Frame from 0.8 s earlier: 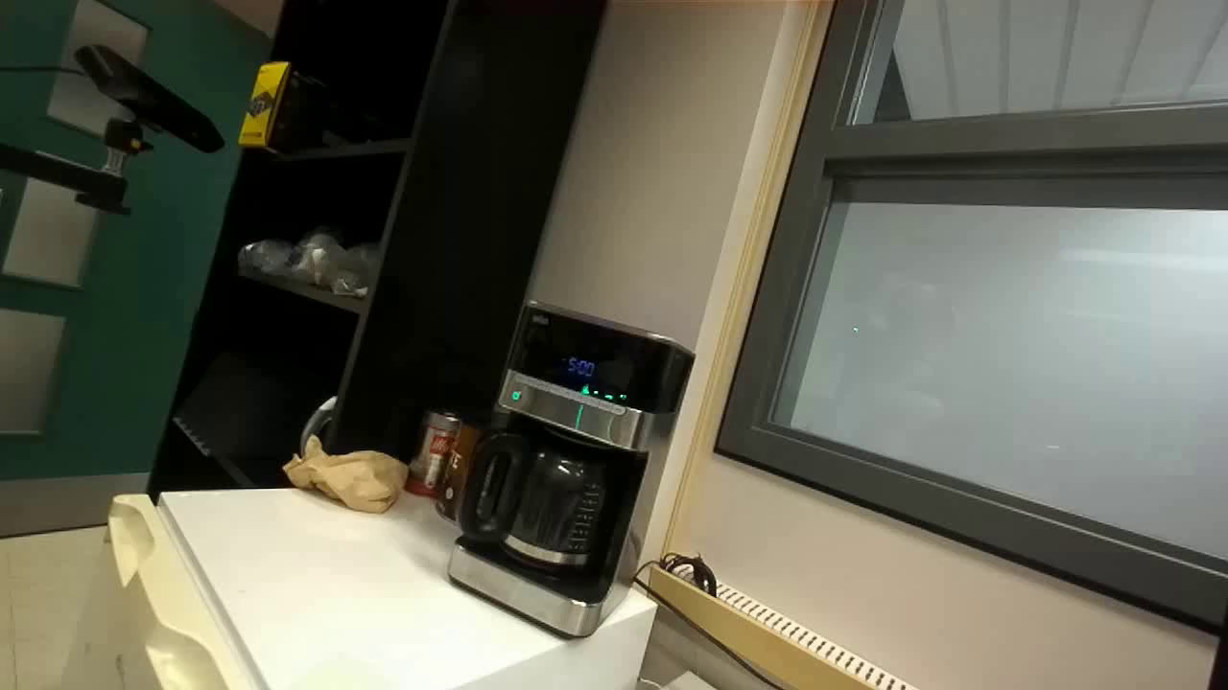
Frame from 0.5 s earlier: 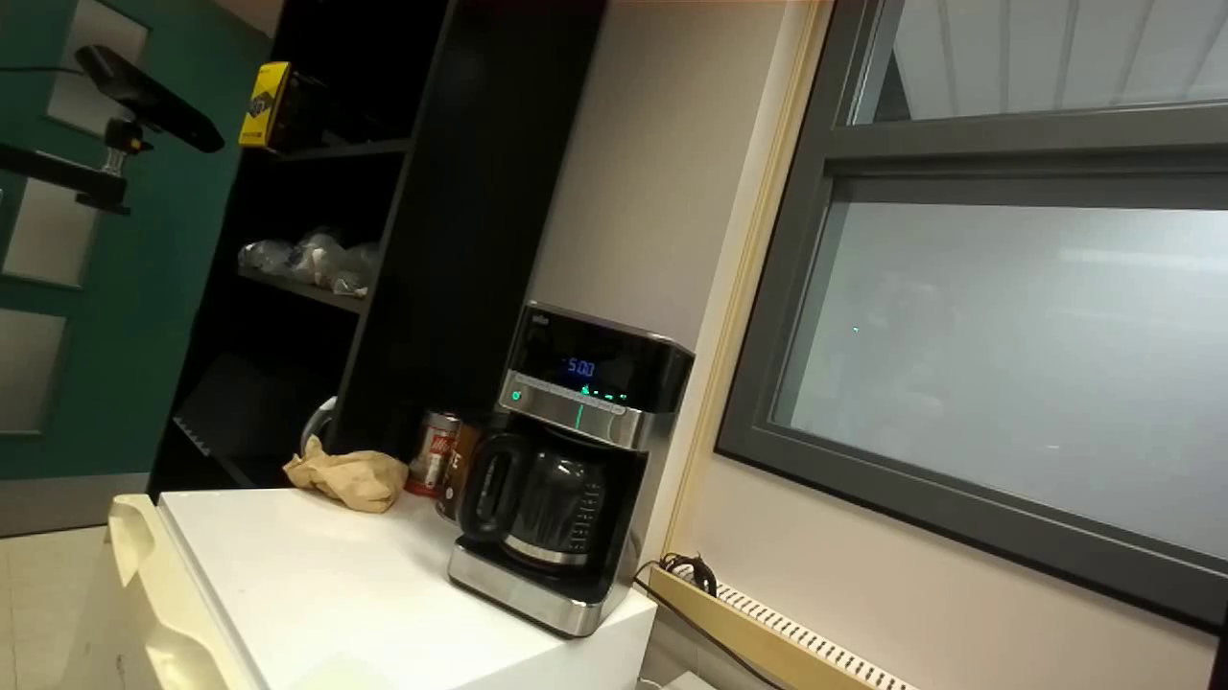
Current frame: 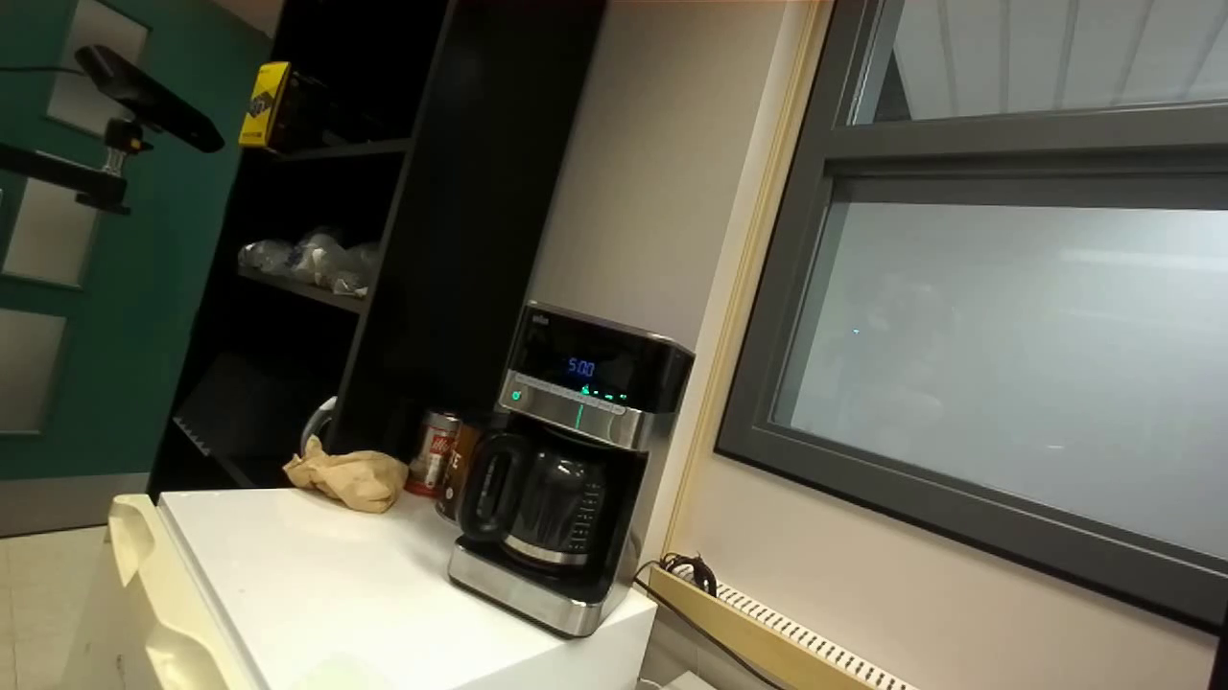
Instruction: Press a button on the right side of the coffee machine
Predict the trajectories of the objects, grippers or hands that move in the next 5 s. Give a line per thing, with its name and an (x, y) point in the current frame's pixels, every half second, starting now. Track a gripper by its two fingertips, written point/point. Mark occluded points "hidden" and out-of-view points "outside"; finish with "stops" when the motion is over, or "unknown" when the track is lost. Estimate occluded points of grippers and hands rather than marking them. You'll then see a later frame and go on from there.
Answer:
gripper: outside (279, 121)/(224, 124) (434, 233)/(332, 249) (541, 284)/(435, 312) (551, 342)/(509, 354) (547, 373)/(546, 373) (567, 383)/(567, 384) (582, 395)/(580, 396) (588, 404)/(587, 404) (593, 408)/(592, 409) (589, 416)/(587, 416)

